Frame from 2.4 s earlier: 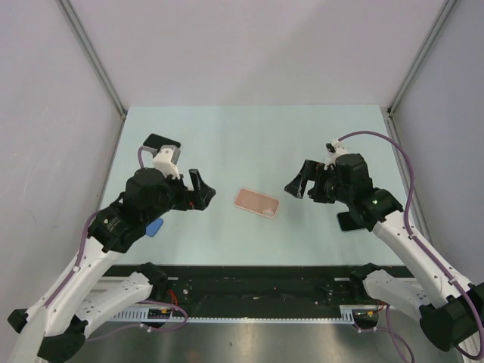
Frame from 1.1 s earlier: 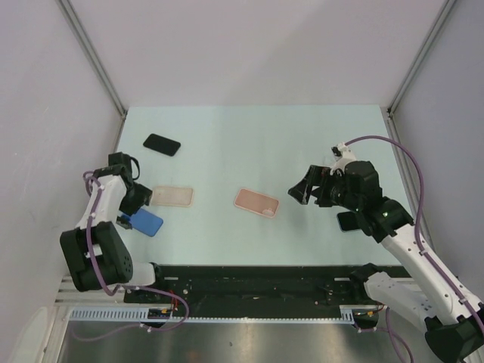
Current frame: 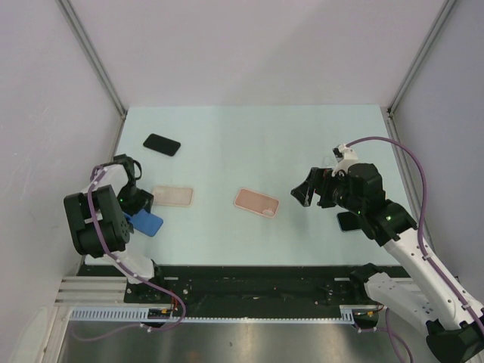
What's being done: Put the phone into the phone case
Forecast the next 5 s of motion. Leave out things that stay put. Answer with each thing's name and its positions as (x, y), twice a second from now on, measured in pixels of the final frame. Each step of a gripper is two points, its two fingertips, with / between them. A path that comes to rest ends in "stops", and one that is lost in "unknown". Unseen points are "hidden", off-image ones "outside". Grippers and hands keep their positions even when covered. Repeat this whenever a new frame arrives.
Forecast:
blue phone: (144, 221) (144, 221) (144, 221) (144, 221) (146, 224) (147, 225) (147, 225) (147, 225) (149, 225) (158, 225) (182, 227)
robot's left gripper: (132, 232)/(147, 213) (132, 230)/(148, 213) (137, 225)/(152, 207) (138, 228)/(150, 213) (147, 231)/(155, 221) (168, 235)/(181, 224) (134, 228)/(152, 209) (133, 230)/(152, 212) (136, 229)/(152, 214) (143, 227)/(157, 215) (174, 226)/(189, 215)
robot's right gripper: (293, 192)/(315, 190) (292, 192)/(314, 190) (292, 192)/(314, 190) (293, 192)/(315, 190) (290, 192)/(312, 191) (261, 207)/(280, 206) (260, 206)/(279, 205) (267, 202)/(287, 200) (273, 199)/(292, 197) (275, 198)/(293, 196) (260, 211)/(277, 211)

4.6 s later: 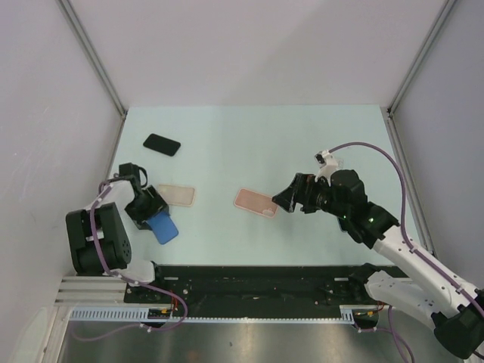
blue phone: (161, 225) (188, 228) (203, 227) (211, 221) (219, 214) (228, 207) (238, 200) (248, 195) (251, 197) (259, 197) (253, 203)
beige phone case: (175, 195) (175, 195) (175, 195) (175, 195) (175, 195) (175, 195) (175, 195) (175, 195) (177, 197) (193, 209) (207, 222)
robot's left gripper: (153, 227)/(168, 215) (182, 229)/(196, 218) (198, 226)/(211, 214) (202, 228)/(214, 217) (202, 228)/(215, 216) (182, 205)/(196, 192) (153, 211)/(160, 195) (157, 212)/(163, 199) (161, 208)/(164, 202) (178, 209)/(178, 209) (201, 229)/(201, 229)
robot's right gripper: (274, 198)/(292, 197) (248, 219)/(265, 218) (221, 235)/(230, 234) (217, 235)/(222, 235) (222, 234)/(222, 234) (237, 221)/(237, 221) (250, 212)/(250, 212) (259, 210)/(259, 210) (262, 212)/(262, 212) (268, 213)/(268, 213) (276, 218)/(276, 218)

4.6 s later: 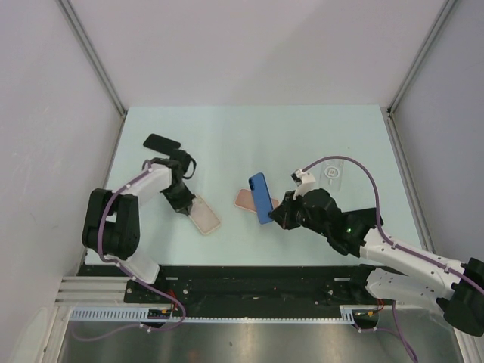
blue phone: (262, 198) (251, 205) (243, 210) hidden hidden (214, 230) stops
beige phone case: (202, 215) (209, 224) (214, 231) hidden hidden (214, 231) stops
robot's left gripper: (187, 214)/(187, 214) (199, 228)/(207, 225) (189, 219)/(197, 213) (187, 220)/(194, 212) (186, 215)/(195, 205) (193, 226)/(201, 215) (195, 227)/(203, 217) (194, 228)/(202, 220) (196, 229)/(197, 228) (197, 236)/(197, 236) (202, 230)/(202, 230)
robot's right gripper: (271, 213)/(271, 213) (273, 220)/(273, 220) (243, 226)/(243, 226) (225, 238)/(225, 238) (224, 237)/(225, 236) (222, 241)/(225, 239) (217, 245)/(225, 239) (215, 245)/(226, 237) (218, 231)/(238, 220) (214, 230)/(232, 220) (210, 234)/(227, 225)

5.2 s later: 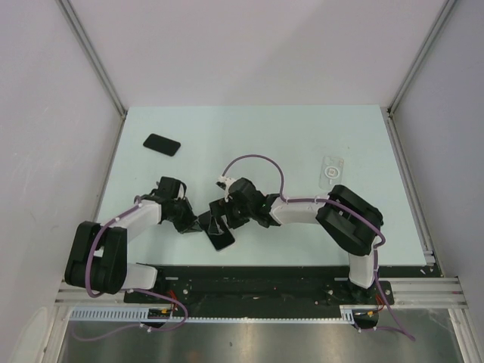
blue phone: (216, 230) (216, 229) (216, 229) (215, 229) (215, 230) (217, 229) (218, 230) (219, 230) (221, 225) (223, 210) (223, 203)
beige phone case: (216, 231) (216, 230) (216, 230) (216, 230) (216, 231) (217, 230) (218, 230) (219, 230) (221, 225) (223, 211) (223, 203)
robot's left gripper: (202, 229)/(202, 229) (199, 231)/(199, 231) (200, 230)/(202, 229) (201, 233)/(202, 233) (204, 236)/(204, 236) (208, 237)/(208, 237) (207, 236)/(207, 236) (209, 239)/(209, 239) (204, 227)/(210, 224) (209, 204)/(216, 201) (216, 201)/(218, 200)
robot's right gripper: (210, 232)/(227, 225) (212, 231)/(228, 226) (216, 233)/(232, 229) (215, 233)/(230, 231) (215, 229)/(227, 231) (216, 229)/(225, 233) (220, 232)/(225, 234) (220, 235)/(224, 237) (223, 230)/(224, 230) (225, 213)/(225, 213) (226, 209)/(226, 210)

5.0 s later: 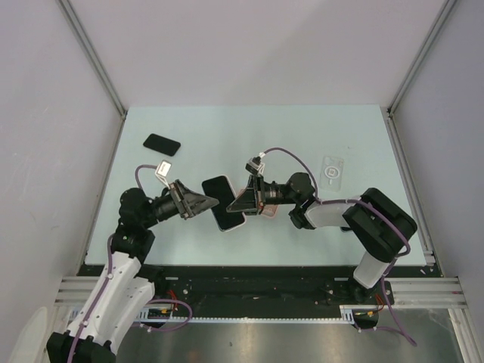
blue phone: (223, 203) (225, 197) (228, 195) (227, 191) (228, 188) (231, 192) (230, 199) (229, 207) (231, 207) (230, 210) (230, 213)
beige phone case: (223, 203) (225, 197) (228, 195) (227, 191) (228, 188) (231, 192) (230, 199) (229, 207) (231, 207) (230, 210) (230, 213)
robot's right gripper: (226, 209)/(226, 210) (228, 203)/(227, 204) (227, 200)/(226, 204) (227, 200)/(226, 201) (226, 194)/(225, 195) (224, 198)/(224, 199) (225, 206)/(224, 207) (225, 214)/(224, 215) (231, 206)/(231, 207) stops

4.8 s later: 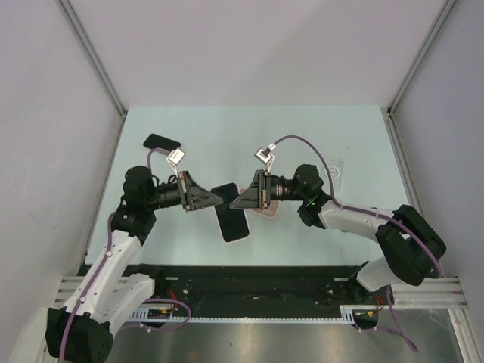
blue phone: (230, 213) (230, 213) (231, 214) (232, 217) (232, 220) (229, 222) (225, 226) (221, 228) stops
beige phone case: (230, 213) (230, 213) (231, 214) (232, 217) (232, 220) (229, 222) (225, 226) (222, 228) stops
robot's left gripper: (223, 200)/(223, 200) (223, 200)/(223, 200) (224, 202)/(224, 202) (222, 200)/(224, 200) (223, 201)/(223, 201) (214, 199)/(222, 198) (161, 184)/(186, 179) (152, 197)/(178, 190) (152, 198)/(178, 190) (158, 199)/(183, 191) (154, 197)/(174, 182)
robot's right gripper: (229, 206)/(229, 206) (231, 203)/(231, 202) (230, 199)/(230, 199) (230, 204)/(230, 204) (229, 205)/(231, 204) (230, 202)/(230, 202) (224, 210)/(225, 210) (222, 215)/(223, 215) (227, 215)/(232, 216) (231, 219)/(237, 219) (232, 225)/(233, 225)

